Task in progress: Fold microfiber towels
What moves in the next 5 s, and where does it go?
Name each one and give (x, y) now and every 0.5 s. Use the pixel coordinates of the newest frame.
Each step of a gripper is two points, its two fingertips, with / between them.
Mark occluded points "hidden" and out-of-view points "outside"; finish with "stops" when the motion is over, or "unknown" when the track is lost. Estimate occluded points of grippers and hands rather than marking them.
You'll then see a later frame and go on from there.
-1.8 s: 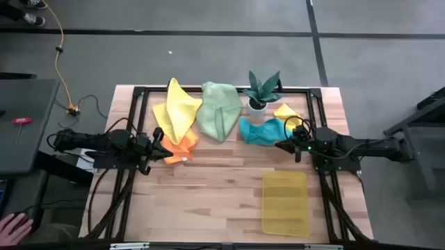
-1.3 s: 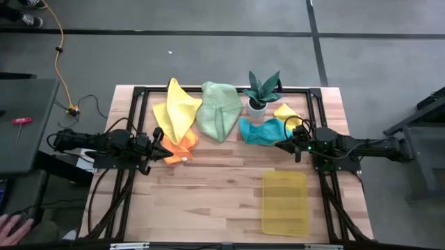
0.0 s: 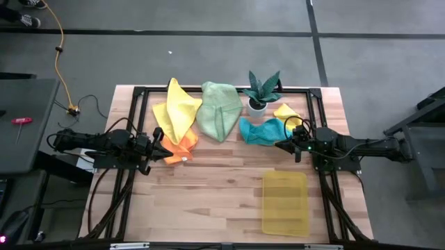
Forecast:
robot's left gripper: (173, 156)/(173, 156) (173, 156)/(173, 156) (173, 156)/(173, 156) (173, 156)/(173, 156) (173, 156)/(173, 156) (173, 156)/(173, 156) (173, 155)/(173, 155) (177, 141)/(177, 142) (180, 140)/(183, 148) (177, 139)/(180, 147) (177, 142)/(178, 144)

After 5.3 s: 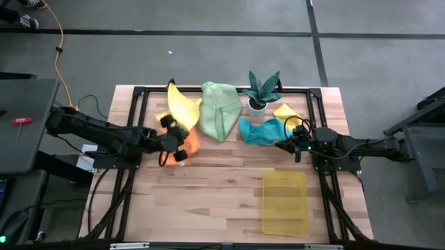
yellow microfiber towel: (180, 110) (197, 131) (208, 154) (209, 186) (212, 172) (212, 172) (212, 172) (214, 168) (218, 160) (218, 139) (215, 140)
robot's left gripper: (190, 132)/(190, 132) (212, 126)/(212, 126) (213, 165)/(213, 165) (203, 157)/(203, 157) (211, 144)/(211, 144) (203, 154)/(203, 154) (202, 156)/(202, 156) (202, 156)/(202, 156) (201, 146)/(201, 146) (193, 125)/(193, 125) (191, 138)/(191, 138)
robot's right gripper: (275, 145)/(275, 145) (275, 145)/(275, 145) (275, 145)/(275, 145) (275, 138)/(275, 138) (270, 144)/(270, 144) (245, 155)/(246, 151) (230, 165)/(231, 160) (227, 163)/(228, 159) (233, 146)/(233, 146) (244, 136)/(244, 136) (248, 142)/(248, 142)

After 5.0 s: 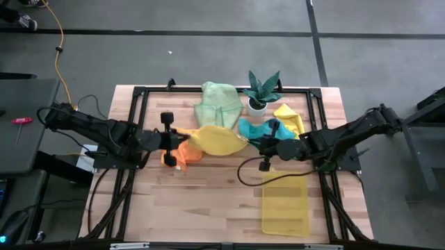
yellow microfiber towel: (215, 140) (214, 158) (214, 175) (212, 189) (212, 196) (212, 195) (211, 192) (211, 189) stops
robot's left gripper: (191, 138)/(191, 138) (181, 170)/(181, 170) (178, 201)/(178, 201) (177, 220)/(177, 220) (177, 225)/(177, 225) (182, 212)/(182, 212) (185, 181)/(185, 181) (183, 179)/(183, 179) (182, 176)/(182, 176) (181, 175)/(181, 178) (178, 170)/(180, 177)
robot's right gripper: (248, 142)/(248, 142) (244, 171)/(244, 171) (243, 199)/(243, 199) (246, 209)/(246, 209) (249, 218)/(249, 218) (242, 206)/(242, 206) (240, 176)/(240, 176) (242, 173)/(242, 173) (242, 173)/(242, 173) (242, 173)/(242, 173) (240, 169)/(242, 163)

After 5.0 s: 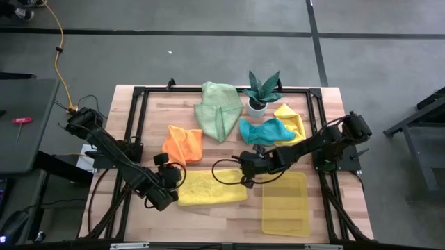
translucent yellow tray: (285, 203) (285, 203) (285, 203) (285, 203) (285, 203) (285, 203) (285, 203) (285, 199) (284, 195) (283, 190) (282, 185)
robot's left gripper: (178, 170)/(180, 177) (182, 176)/(183, 182) (187, 188)/(186, 191) (183, 189)/(183, 189) (177, 183)/(177, 183) stops
robot's right gripper: (240, 169)/(242, 163) (243, 180)/(245, 172) (242, 179)/(244, 171) (241, 179)/(244, 171) (240, 177)/(244, 171) (241, 184)/(245, 178) (240, 186)/(246, 181) (237, 186)/(244, 182) (239, 187)/(243, 184) (240, 186)/(241, 185) (241, 183)/(241, 183)

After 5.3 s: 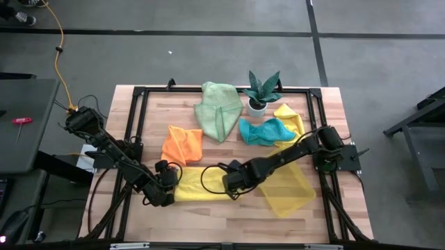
yellow microfiber towel: (204, 184) (201, 184) (197, 184) (195, 184) stops
robot's left gripper: (178, 183)/(178, 183) (177, 184)/(177, 184) (177, 184)/(177, 184) (165, 180)/(165, 180) (169, 184)/(169, 184) (171, 184)/(171, 184) (173, 185)/(173, 185) (173, 185)/(173, 185) (174, 185)/(174, 185) (176, 180)/(176, 180) (177, 178)/(177, 178)
robot's right gripper: (239, 182)/(239, 182) (229, 184)/(229, 184) (218, 185)/(218, 185) (204, 180)/(204, 180) (200, 184)/(200, 184) (195, 183)/(195, 183) (190, 182)/(190, 182) (186, 181)/(188, 175) (215, 176)/(215, 173) (244, 171)/(244, 171) (255, 157)/(255, 157)

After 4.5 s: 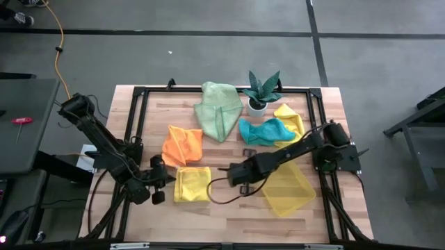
translucent yellow tray: (282, 183) (286, 181) (287, 181) (289, 184) (293, 194) stops
robot's left gripper: (176, 180)/(176, 180) (177, 178)/(177, 178) (178, 176)/(178, 176) (178, 176)/(178, 176) (178, 176)/(178, 176) (178, 175)/(178, 175) (189, 180)/(189, 180) (190, 188)/(190, 188) (182, 187)/(182, 187) (175, 179)/(175, 179) (167, 179)/(167, 179)
robot's right gripper: (244, 171)/(244, 171) (255, 157)/(255, 157) (268, 145)/(268, 145) (284, 150)/(284, 150) (294, 159)/(294, 159) (274, 150)/(274, 150) (238, 147)/(238, 147) (235, 142)/(235, 142) (235, 145)/(235, 145) (235, 150)/(235, 150) (226, 169)/(226, 169)

